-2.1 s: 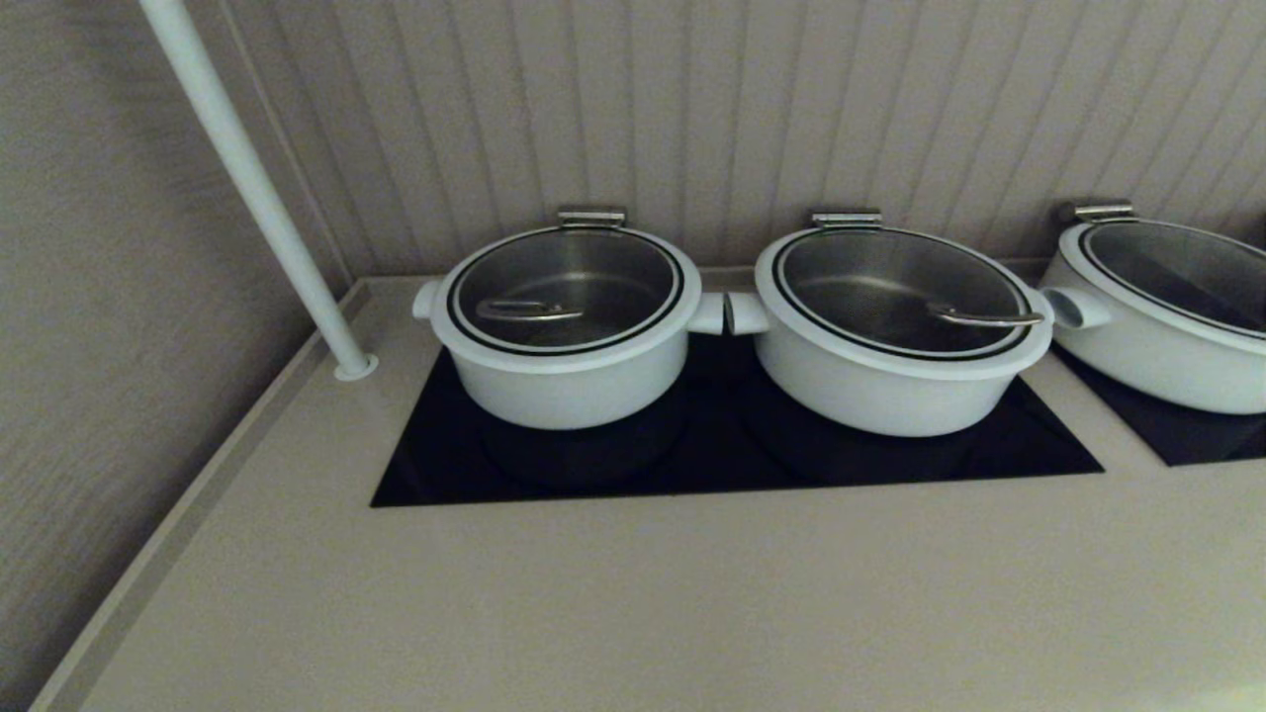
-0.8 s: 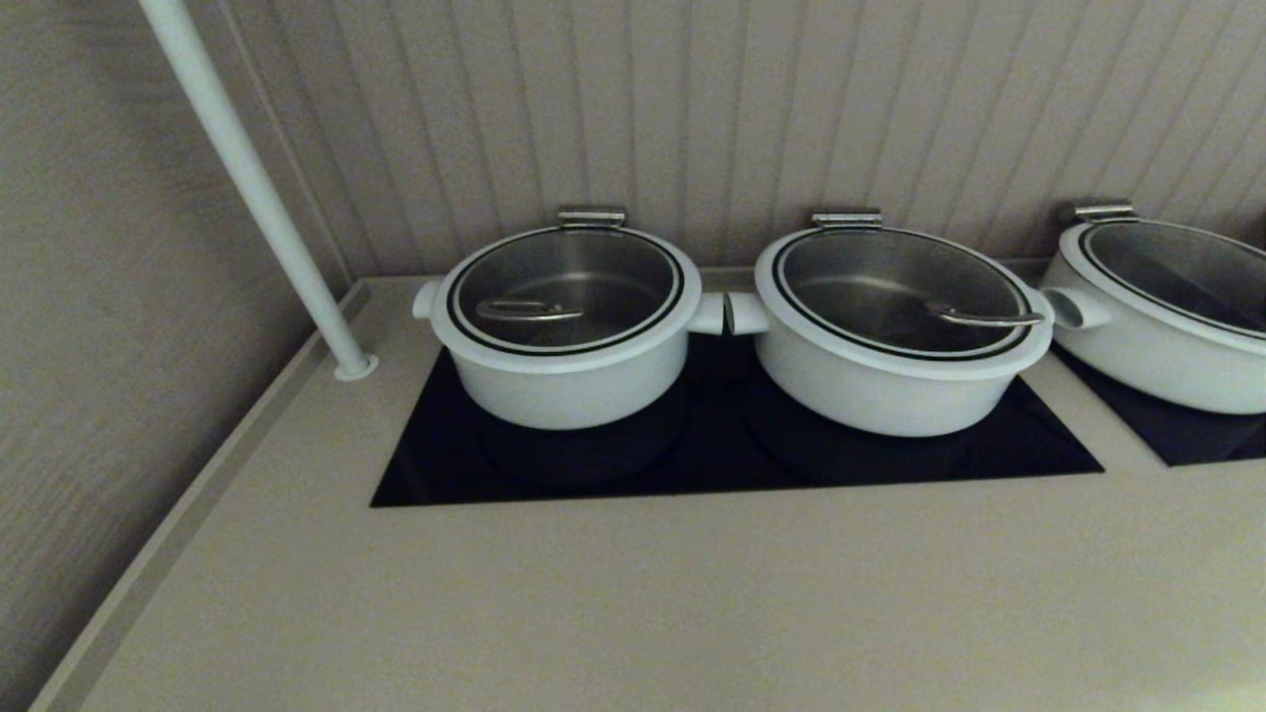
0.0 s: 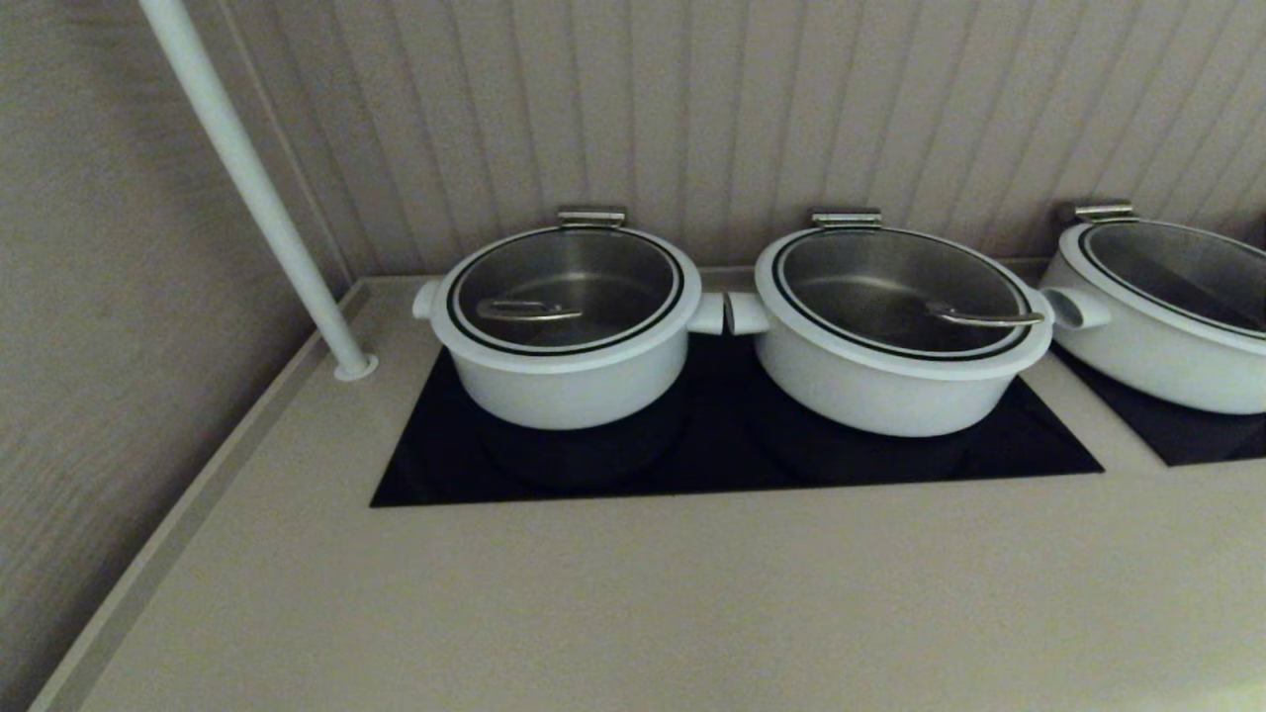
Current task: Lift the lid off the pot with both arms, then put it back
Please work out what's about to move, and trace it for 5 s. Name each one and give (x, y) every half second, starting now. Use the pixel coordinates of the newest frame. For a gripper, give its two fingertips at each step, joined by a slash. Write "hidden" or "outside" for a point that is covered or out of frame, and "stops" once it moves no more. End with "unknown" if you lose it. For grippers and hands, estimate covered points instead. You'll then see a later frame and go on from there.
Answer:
robot's left gripper: outside outside outside outside (123, 522)/(128, 527) (247, 498)/(250, 502) (342, 470)/(345, 474) (412, 444)/(415, 447) (469, 398)/(471, 400) (509, 381)/(511, 382) (523, 355)/(526, 356)

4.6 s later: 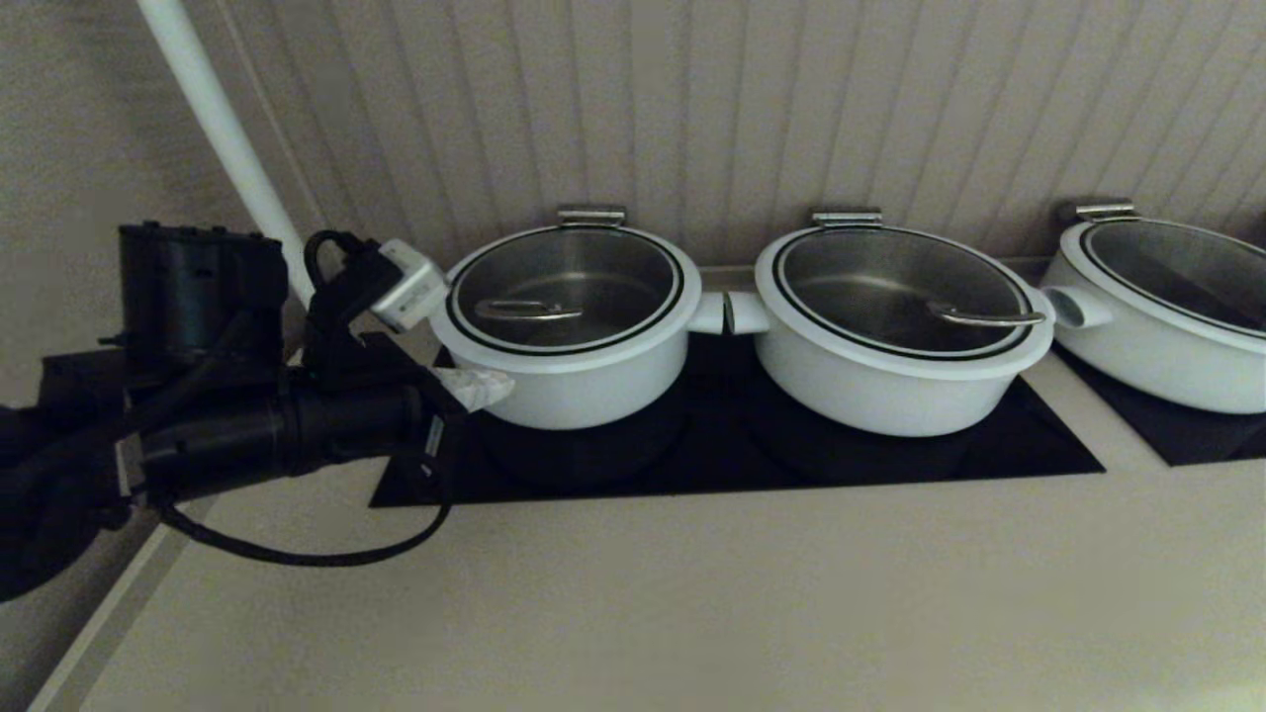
white-rimmed glass pot lid: (566, 295) (566, 295) (566, 295) (566, 295) (566, 293) (566, 288) (566, 282) (564, 272) stops
robot's left gripper: (513, 380)/(515, 382) (526, 359)/(528, 361) (534, 345)/(537, 346) (538, 338)/(540, 339) (538, 329)/(541, 330) (539, 324)/(541, 325) (545, 289)/(548, 290) (542, 267)/(545, 268) stops

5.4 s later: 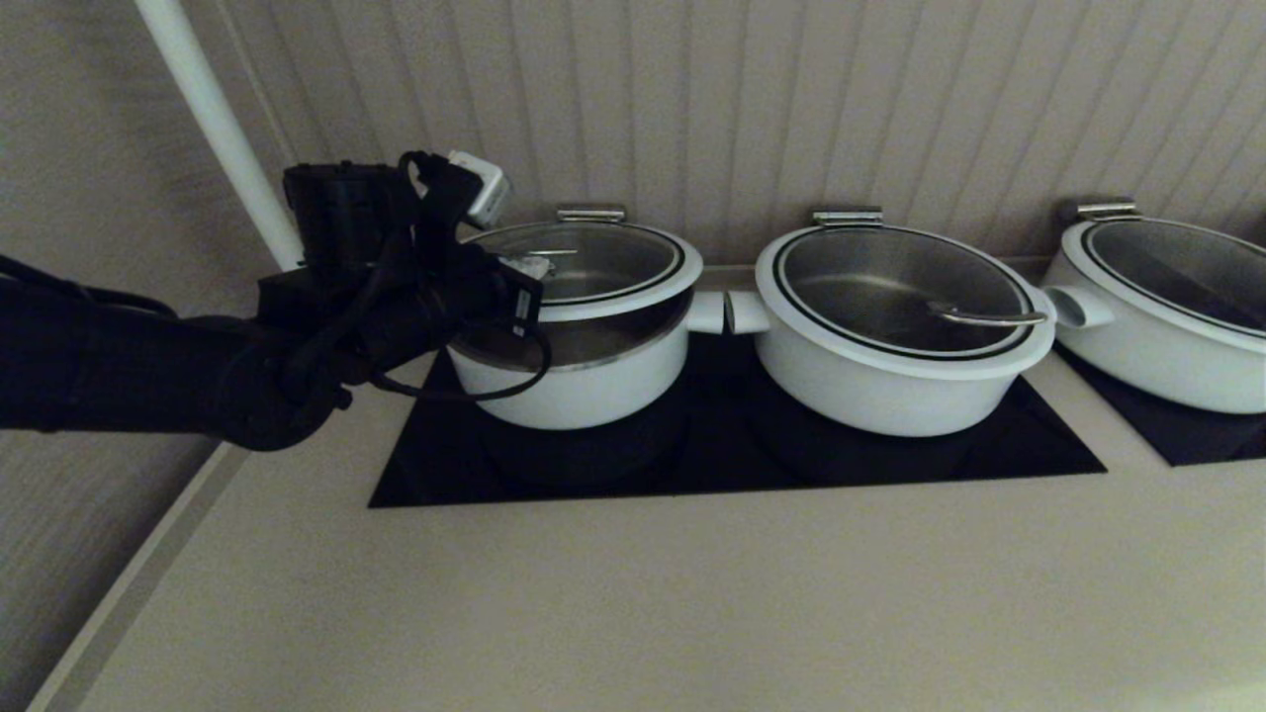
robot's right gripper: outside (1160, 653)/(1160, 648) (1063, 551)/(1063, 548) (987, 505)/(986, 502) (896, 490)/(895, 486) (851, 462)/(851, 458) (789, 391)/(790, 388) (739, 379)/(740, 376) (715, 359)/(717, 356) (707, 352)/(709, 350) (690, 338)/(692, 336)

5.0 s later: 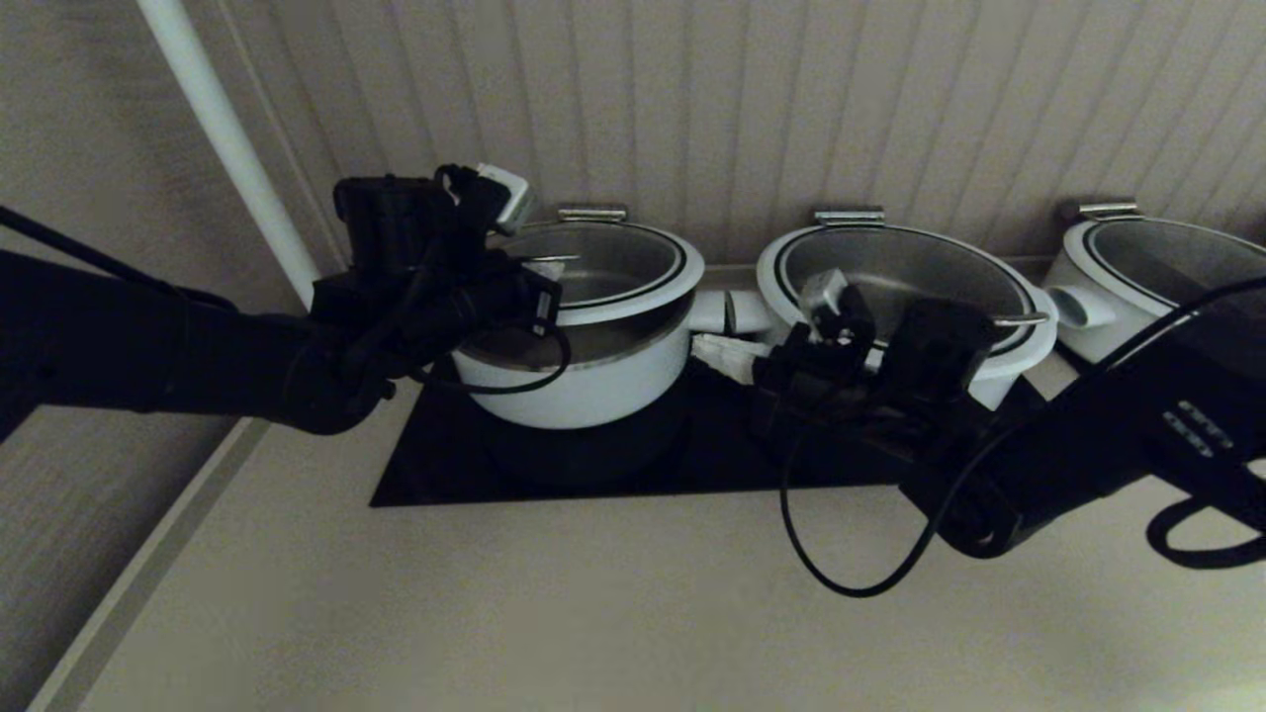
robot's left gripper: (562, 265)/(564, 266) (562, 266)/(564, 267) (562, 265)/(564, 266) (562, 264)/(564, 265) (562, 266)/(564, 267) (562, 267)/(564, 268) (562, 268)/(565, 269) (562, 268)/(565, 269) (559, 270)/(561, 271) (530, 262)/(533, 263) (492, 272)/(495, 273)
robot's right gripper: (690, 338)/(692, 336) (670, 340)/(672, 337) (664, 321)/(666, 319) (662, 320)/(664, 318) (655, 310)/(657, 308) (652, 305)/(654, 303) (643, 321)/(645, 319) (635, 290)/(637, 288) stops

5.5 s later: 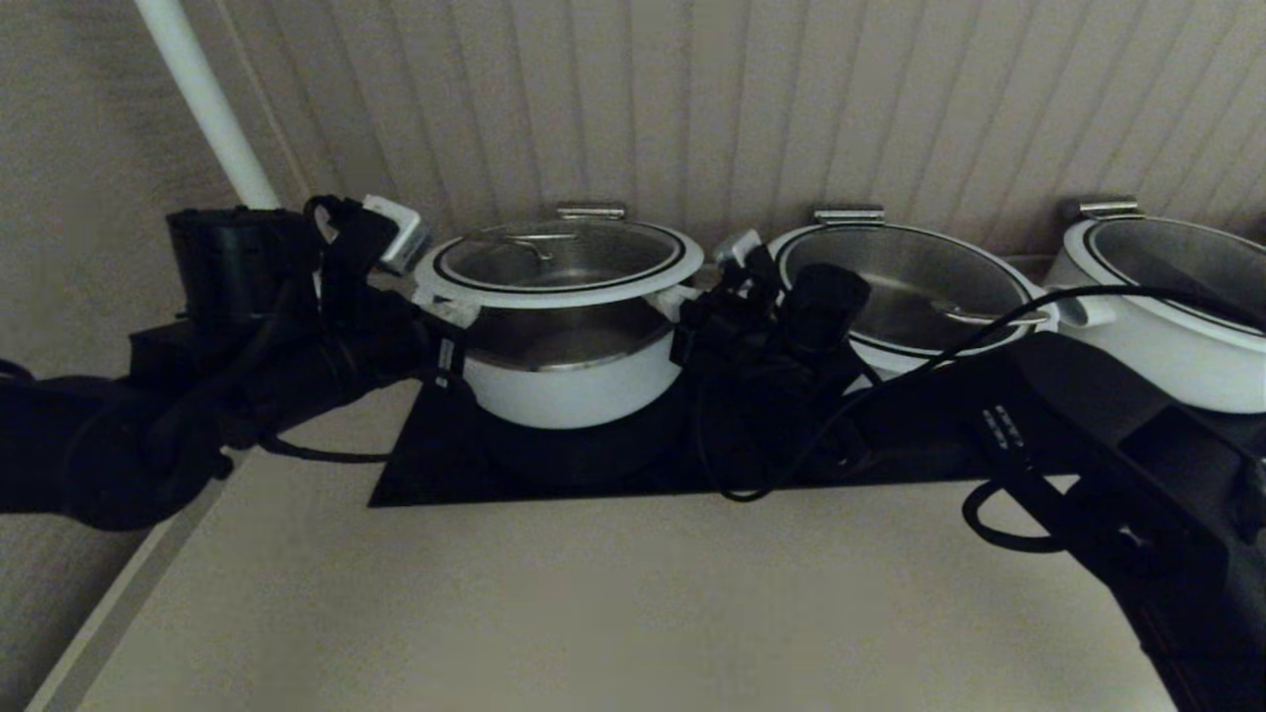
white-rimmed glass pot lid: (562, 261) (561, 258) (560, 257) (560, 257) (560, 255) (559, 248) (557, 239) (556, 232) (554, 224) stops
robot's left gripper: (475, 307)/(478, 308) (482, 327)/(485, 328) (496, 322)/(499, 323) (500, 319)/(502, 320) (502, 291)/(505, 292) (504, 283)/(507, 284) (504, 262)/(507, 263) (501, 254)/(504, 254) (496, 233)/(498, 234) stops
robot's right gripper: (633, 273)/(636, 272) (634, 269)/(636, 268) (637, 266)/(639, 264) (638, 266)/(640, 264) (639, 265)/(641, 263) (639, 262)/(641, 260) (647, 254)/(649, 253) (664, 262)/(667, 261) (696, 286)/(698, 284) (731, 282)/(734, 280) (770, 260)/(773, 259)

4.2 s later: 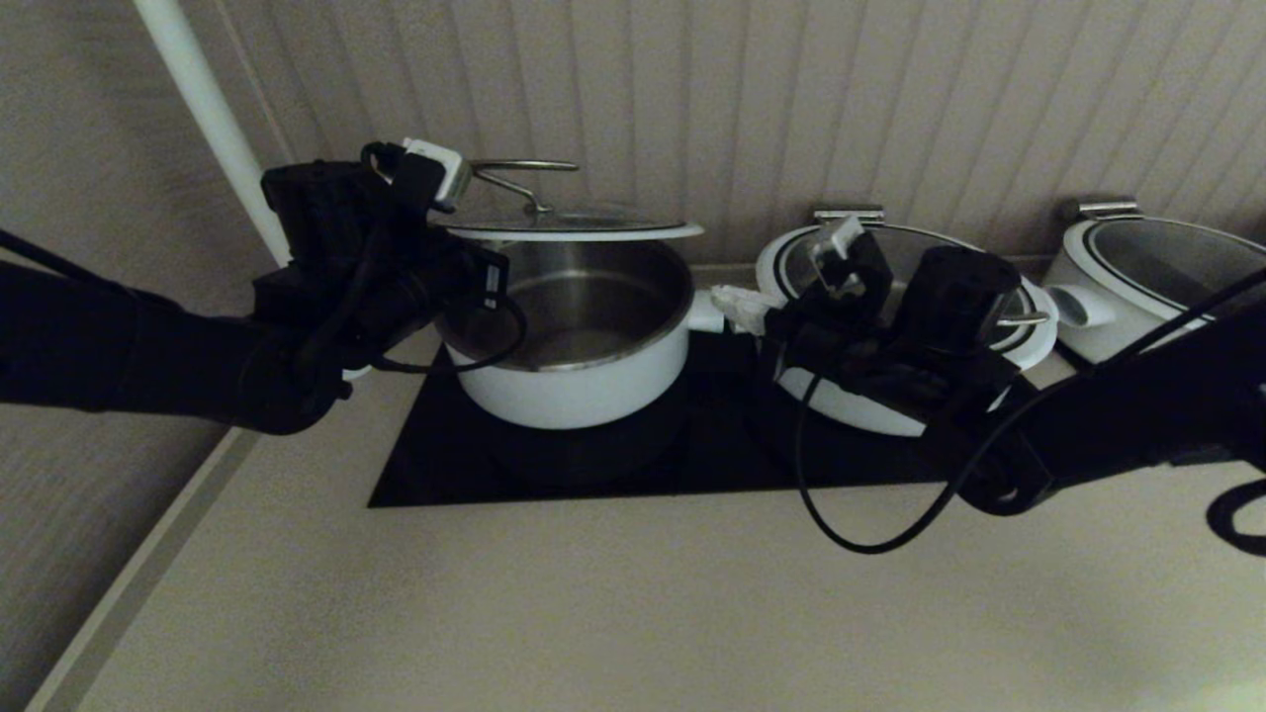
robot's right gripper: (708, 287)/(710, 285) (747, 267)/(750, 265) (789, 262)/(791, 260) (865, 247)/(869, 246) (970, 316)/(974, 315) (1078, 427)/(1083, 424) (1204, 605)/(1209, 602) outside outside outside outside

